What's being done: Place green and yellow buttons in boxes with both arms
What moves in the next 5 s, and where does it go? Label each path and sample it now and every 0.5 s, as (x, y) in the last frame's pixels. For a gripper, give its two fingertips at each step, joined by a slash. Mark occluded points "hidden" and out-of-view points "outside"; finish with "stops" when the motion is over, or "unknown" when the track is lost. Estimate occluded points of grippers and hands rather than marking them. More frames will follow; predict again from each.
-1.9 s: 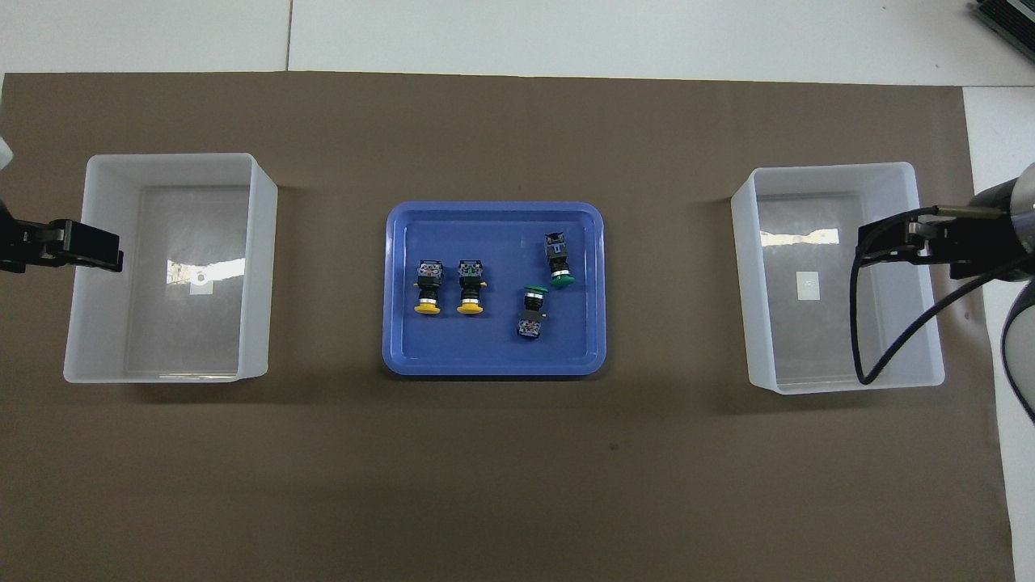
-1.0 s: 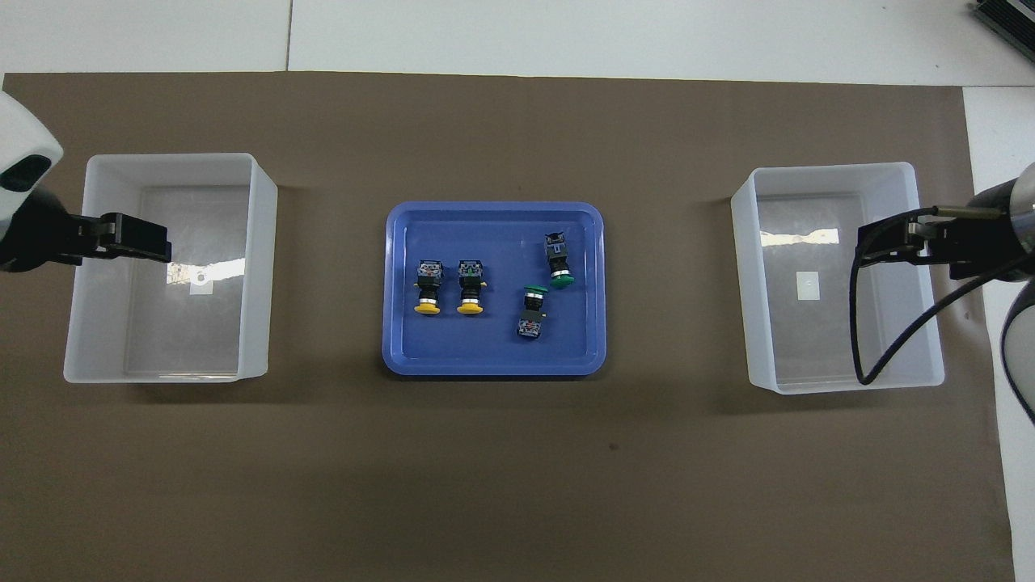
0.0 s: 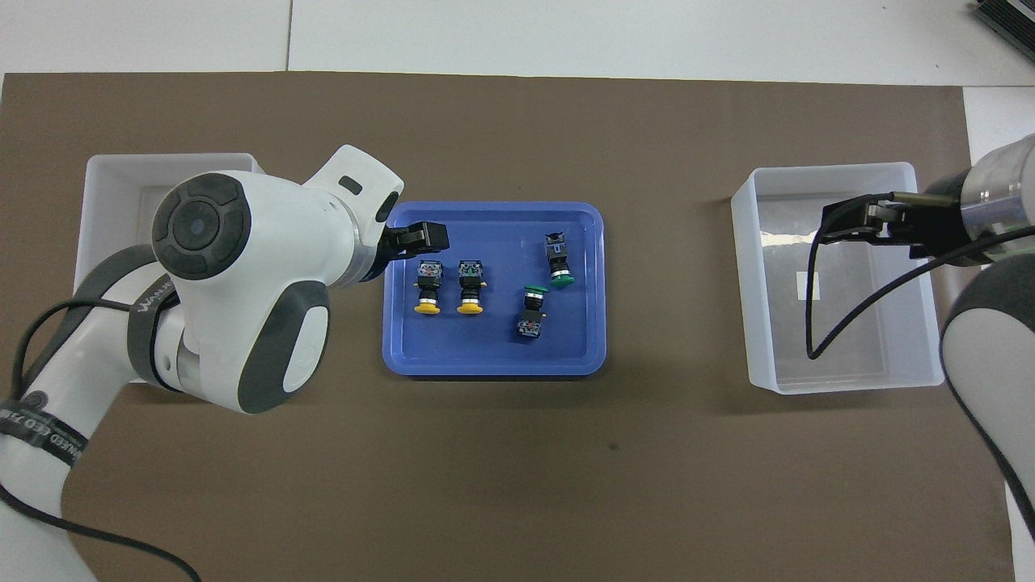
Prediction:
yellow button: (471, 286) (471, 286) (472, 287) (476, 290) (480, 294) (480, 294) (441, 254) (325, 207) (166, 194) (164, 222) (190, 245)
green button: (558, 260) (558, 260) (558, 260) (558, 260) (558, 260) hidden hidden (592, 228) (694, 204) (789, 228) (824, 262)
robot's left gripper: (432, 241)/(368, 255) (465, 257)/(405, 268) (499, 284)/(442, 291) (499, 285)/(446, 292) (492, 292)/(455, 297) (482, 294)/(464, 297) (452, 258)/(432, 262) (344, 217)/(320, 224) (174, 203)/(150, 204) (169, 230)/(146, 230) (199, 256)/(178, 256)
robot's right gripper: (913, 248)/(828, 235) (834, 219)/(757, 211) (766, 205)/(697, 199) (671, 212)/(608, 205) (610, 230)/(549, 225) (591, 250)/(534, 249) (575, 258)/(550, 258) (590, 230)/(571, 230) (706, 202)/(685, 198) (810, 224)/(788, 221) (840, 265)/(820, 265)

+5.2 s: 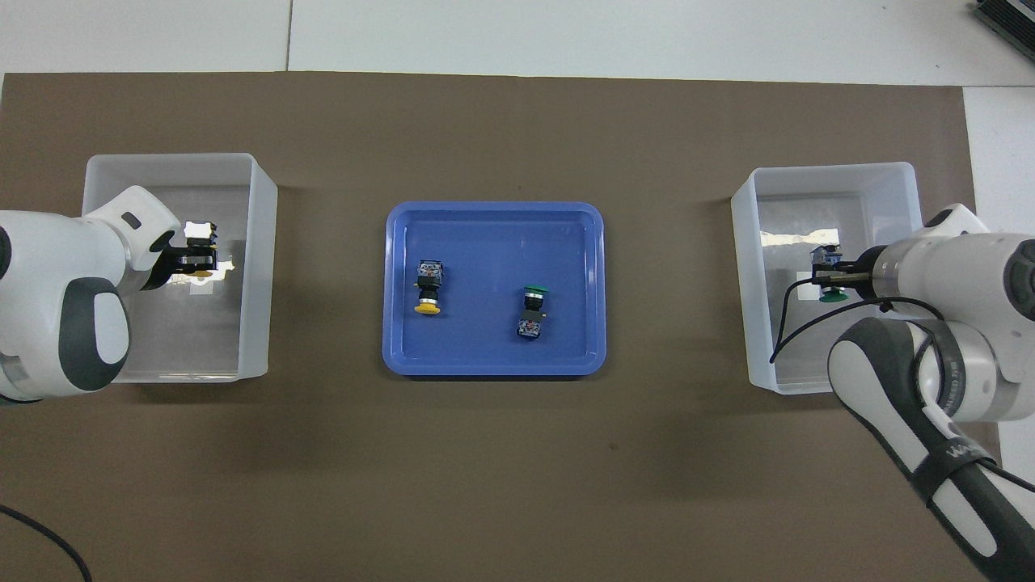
yellow button: (199, 251) (226, 251) (234, 254) (235, 254) hidden (235, 254) (235, 254) (235, 254) (235, 254) hidden (235, 254)
yellow button: (429, 286) (429, 286) (429, 286) (429, 286) (429, 286) (429, 286) (432, 290) (429, 283) (412, 263) (330, 222) (242, 222)
green button: (532, 312) (532, 312) (532, 312) (532, 312) (532, 312) (532, 312) (532, 312) (559, 294) (614, 263) (733, 232) (840, 252)
robot's left gripper: (213, 259)/(193, 260) (239, 258)/(219, 260) (241, 249)/(186, 255) (272, 204)/(204, 213) (379, 236)/(319, 240) (430, 275)/(387, 277) (450, 289)/(411, 291) (441, 290)/(422, 291) (419, 259)/(399, 261) (344, 225)/(324, 230) (259, 227)/(237, 230)
robot's right gripper: (839, 273)/(819, 273) (826, 277)/(804, 277) (853, 254)/(791, 255) (778, 243)/(712, 236) (668, 269)/(607, 255) (592, 292)/(535, 279) (559, 318)/(505, 314) (554, 317)/(530, 316) (620, 276)/(594, 273) (751, 243)/(722, 241) (859, 269)/(831, 270)

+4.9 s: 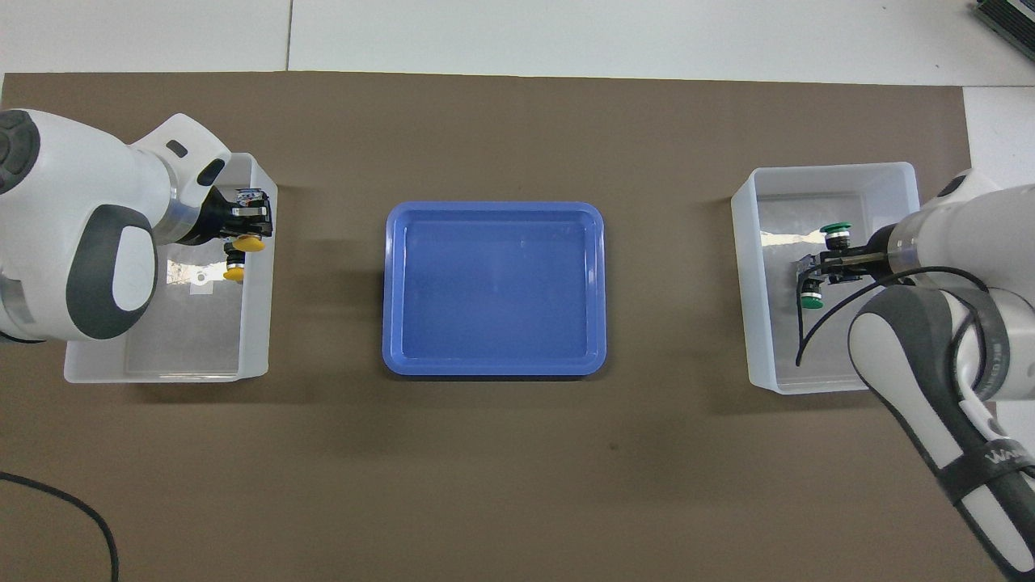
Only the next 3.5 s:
yellow button: (249, 222) (188, 222) (162, 237) (163, 253) (173, 262) stops
green button: (838, 251) (856, 267) (840, 275) stops
robot's left gripper: (266, 227)/(244, 229) (203, 229)/(181, 230) (168, 243)/(147, 244) (176, 256)/(153, 257) (187, 244)/(127, 245) (142, 216)/(68, 210) (152, 234)/(65, 229) (147, 282)/(58, 280)
robot's right gripper: (851, 264)/(824, 266) (875, 277)/(850, 281) (869, 280)/(837, 285) (883, 272)/(833, 277) (863, 257)/(799, 254) (885, 257)/(812, 251) (923, 248)/(842, 239) (929, 264)/(846, 256)

